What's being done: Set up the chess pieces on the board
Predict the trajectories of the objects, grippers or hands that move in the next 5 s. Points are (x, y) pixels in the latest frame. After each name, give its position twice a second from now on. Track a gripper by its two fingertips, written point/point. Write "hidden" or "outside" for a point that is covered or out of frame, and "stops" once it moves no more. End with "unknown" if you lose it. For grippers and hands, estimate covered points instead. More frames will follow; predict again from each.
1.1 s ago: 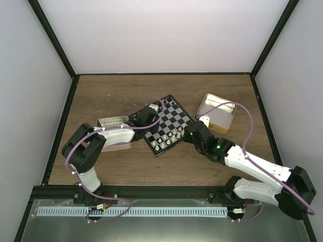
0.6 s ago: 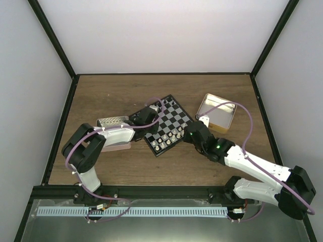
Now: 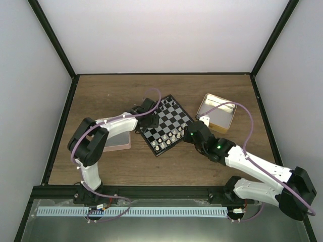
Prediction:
left gripper: (146, 128)/(143, 127) (149, 127)/(146, 125) (159, 125)/(156, 123) (184, 123)/(181, 121) (186, 124)/(183, 122) stops
right gripper: (185, 135)/(188, 131) (186, 134)/(189, 130) (189, 134)/(192, 130) (198, 133)/(201, 128) stops

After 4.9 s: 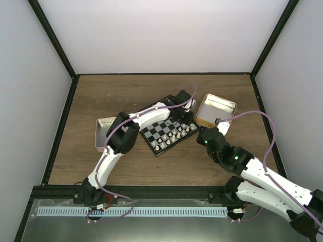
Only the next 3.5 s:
left gripper: (188, 124)/(185, 122) (188, 124)/(185, 122) (187, 124)/(185, 122) (188, 124)/(186, 122) (183, 111)/(181, 106) (149, 121)/(148, 107) (97, 111)/(81, 112) (82, 110)/(61, 114)
right gripper: (198, 134)/(201, 129) (197, 134)/(200, 129) (197, 134)/(200, 129) (197, 134)/(200, 129) (197, 135)/(200, 129) (193, 132)/(197, 125) (217, 118)/(234, 121) (230, 115)/(251, 120)

